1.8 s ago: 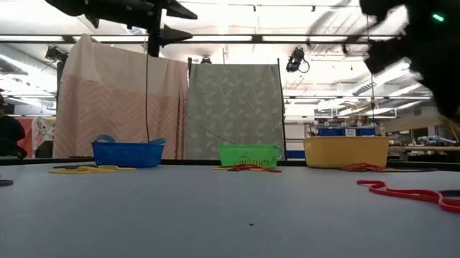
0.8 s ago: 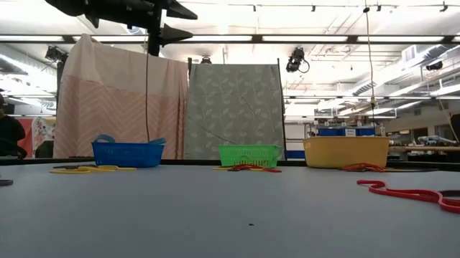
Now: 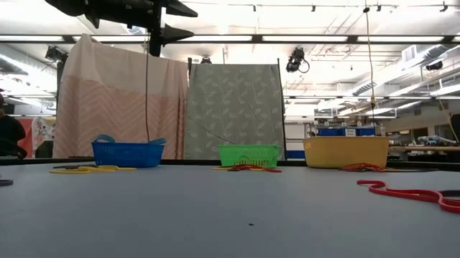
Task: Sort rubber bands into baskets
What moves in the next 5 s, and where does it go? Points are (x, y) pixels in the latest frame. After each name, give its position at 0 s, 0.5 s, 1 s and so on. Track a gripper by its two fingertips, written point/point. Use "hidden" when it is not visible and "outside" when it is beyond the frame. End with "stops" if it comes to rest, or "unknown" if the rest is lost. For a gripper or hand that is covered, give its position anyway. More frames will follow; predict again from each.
orange rubber band: (369, 167) (369, 167) (369, 167) (371, 162) (373, 157) hidden hidden hidden hidden hidden hidden
robot's left gripper: (194, 34)/(198, 16) (194, 35)/(198, 15) (194, 35)/(198, 15) (194, 35)/(198, 15) (194, 34)/(198, 15) (194, 35)/(198, 17) (194, 35)/(198, 17) (194, 31)/(198, 12) (194, 30)/(198, 11) (194, 31)/(198, 11) (179, 64)/(180, 45)
robot's right gripper: outside (389, 132)/(417, 130) (396, 170)/(424, 170) (401, 177)/(410, 177) (401, 143)/(401, 143) (369, 62)/(369, 62) (429, 2)/(429, 2) outside outside outside (324, 54)/(336, 79)

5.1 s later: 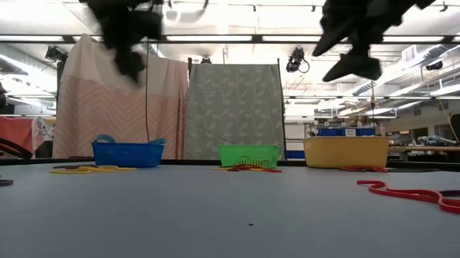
yellow rubber band: (81, 170) (81, 170) (81, 170) (87, 167) (166, 122) (243, 115) (308, 107) (363, 79) (418, 51) (447, 59) (437, 123)
robot's left gripper: (140, 89)/(135, 75) (73, 150)/(74, 144) (73, 175)/(70, 179) (78, 174)/(78, 174) (171, 75)/(171, 75) (234, 72)/(234, 72) (334, 49)/(334, 49) outside outside outside outside
robot's right gripper: (314, 55)/(324, 80) (303, 80)/(314, 101) (302, 95)/(313, 115) (300, 95)/(310, 115) (281, 33)/(285, 61) outside outside outside outside (426, 45)/(427, 48) outside

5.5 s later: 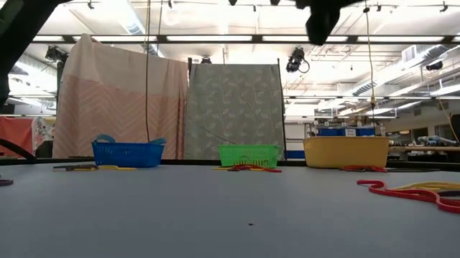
yellow rubber band: (427, 187) (427, 187) (427, 187) (427, 187) (427, 178) (427, 163) hidden hidden hidden hidden hidden
robot's left gripper: outside (297, 18)/(297, 18) (249, 25)/(249, 25) (251, 27)/(251, 27) (251, 28)/(251, 28) (251, 28)/(251, 28) (252, 35)/(252, 35) (252, 39)/(252, 39) stops
robot's right gripper: outside outside outside outside/(440, 180) outside/(454, 199) (452, 82)/(452, 83) outside outside outside outside outside

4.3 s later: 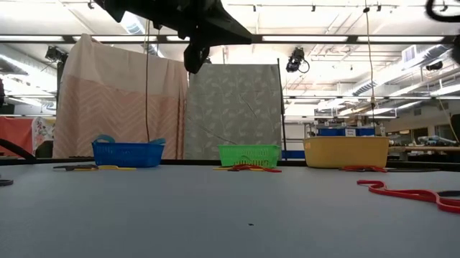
yellow rubber band: (106, 168) (106, 168) (106, 168) (106, 168) (106, 168) (106, 168) (106, 168) (106, 168) (106, 168) (188, 136) (273, 64)
robot's left gripper: (252, 39)/(252, 39) (251, 40)/(251, 40) (250, 35)/(250, 34) (222, 28)/(222, 28) (183, 59)/(184, 55) (133, 137)/(138, 138) (125, 170)/(131, 172) (133, 155)/(139, 157) (116, 172)/(121, 173) (190, 125)/(191, 125) outside
robot's right gripper: outside outside outside outside outside outside/(348, 17) outside/(337, 13) outside/(331, 3) outside/(331, 3) outside outside

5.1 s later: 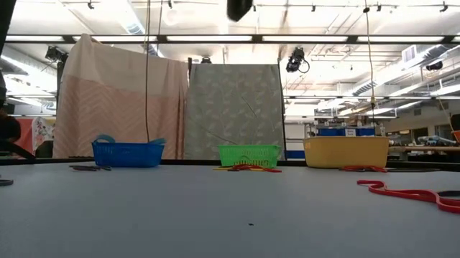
robot's left gripper: outside outside outside outside outside (375, 60)/(390, 30) (287, 107)/(285, 84) (69, 109)/(69, 91) outside outside outside

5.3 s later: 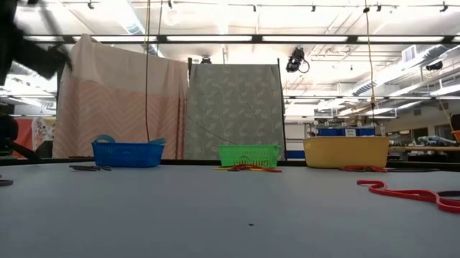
yellow rubber band: hidden (3, 113) (171, 7) (448, 21) hidden hidden hidden hidden hidden hidden hidden
robot's left gripper: outside outside (174, 10)/(174, 10) outside outside outside (449, 24)/outside (326, 58)/(339, 40) (235, 118)/(248, 105) (211, 149)/(218, 147) (217, 166)/(220, 166)

